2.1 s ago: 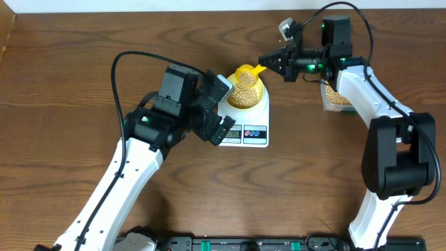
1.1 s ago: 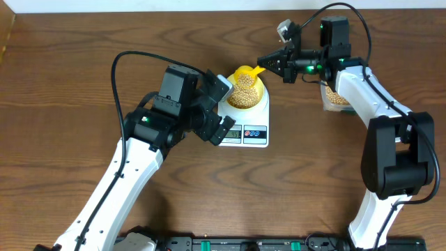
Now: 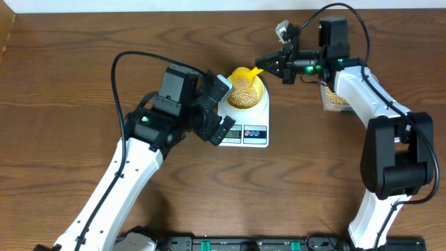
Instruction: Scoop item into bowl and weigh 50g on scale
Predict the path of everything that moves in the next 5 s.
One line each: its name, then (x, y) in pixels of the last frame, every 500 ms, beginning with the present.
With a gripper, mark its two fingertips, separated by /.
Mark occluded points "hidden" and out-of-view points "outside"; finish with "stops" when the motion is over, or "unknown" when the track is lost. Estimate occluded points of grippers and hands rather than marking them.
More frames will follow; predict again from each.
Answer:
yellow measuring scoop: (247, 77) (247, 77) (247, 77) (247, 76) (248, 70) (278, 57) (314, 46) (329, 44) (345, 42) (349, 38) (354, 38)
robot's right gripper: (256, 62)/(256, 62) (256, 64)/(256, 64) (256, 64)/(256, 64) (256, 64)/(256, 64) (256, 60)/(256, 60) (297, 37)/(297, 37) (346, 32)/(346, 32) (366, 31)/(366, 31) (368, 31)/(368, 31) (371, 30)/(371, 30) (376, 26)/(376, 26)

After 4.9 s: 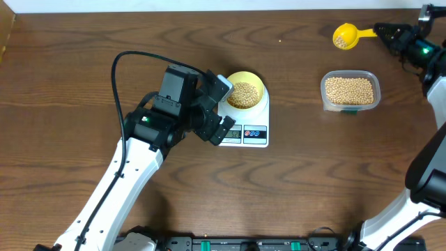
yellow measuring scoop: (353, 36) (358, 48) (364, 60) (367, 71) (364, 77) (364, 68) (320, 50) (267, 55) (246, 69) (245, 77) (248, 83)
robot's right gripper: (376, 26)/(376, 26) (373, 37)/(373, 37) (376, 57)/(376, 57) (384, 59)/(384, 59) (363, 66)/(363, 66) (365, 58)/(365, 58) (318, 39)/(318, 39) (265, 50)/(265, 50) (246, 62)/(246, 62) (244, 69)/(244, 69) (246, 75)/(246, 75)

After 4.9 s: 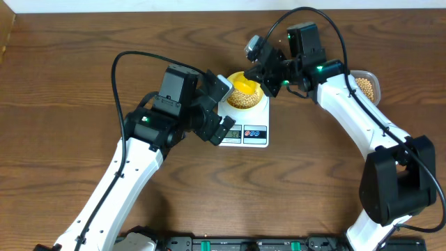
robot's right gripper: (246, 75)/(246, 75) (247, 75)/(247, 75) (245, 82)/(245, 82) (243, 82)/(243, 82) (242, 81)/(242, 81) (253, 68)/(253, 68) (253, 66)/(253, 66) (253, 66)/(253, 66) (254, 64)/(254, 64) (251, 67)/(251, 67) (251, 68)/(251, 68)

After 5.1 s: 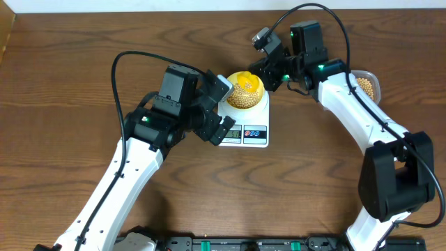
yellow measuring scoop: (250, 80) (247, 84) (244, 91) (244, 91) (245, 88) (248, 81) (248, 77) stops
robot's right gripper: (251, 69)/(251, 69) (245, 76)/(245, 76) (242, 81)/(242, 81) (242, 80)/(242, 80) (250, 74)/(250, 74) (257, 65)/(257, 65) (256, 62)/(256, 62) (256, 60)/(256, 60) (254, 64)/(254, 64) stops

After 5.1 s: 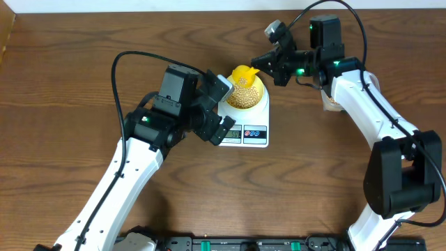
yellow measuring scoop: (247, 75) (247, 75) (247, 75) (247, 74) (246, 68) (292, 49) (331, 53) (366, 63) (382, 69) hidden (365, 81)
robot's right gripper: (253, 63)/(253, 63) (253, 63)/(253, 63) (253, 63)/(253, 63) (253, 63)/(253, 63) (253, 57)/(253, 57) (310, 32)/(310, 32) (366, 33)/(366, 33) (386, 53)/(386, 53) (395, 56)/(395, 56) (380, 56)/(380, 56) (378, 60)/(378, 60)

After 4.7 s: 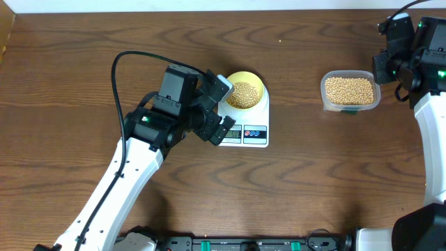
yellow measuring scoop: hidden (365, 81) (361, 86) (361, 91) (365, 94) (365, 96) (365, 97) stops
robot's right gripper: (382, 56)/(382, 56) (374, 64)/(374, 64) (363, 67)/(367, 70) (356, 69)/(372, 76) (355, 73)/(380, 81) (352, 81)/(388, 84) (354, 93)/(392, 92) (352, 102)/(389, 101) (347, 110)/(383, 108) (361, 92)/(400, 88) (351, 84)/(387, 80)

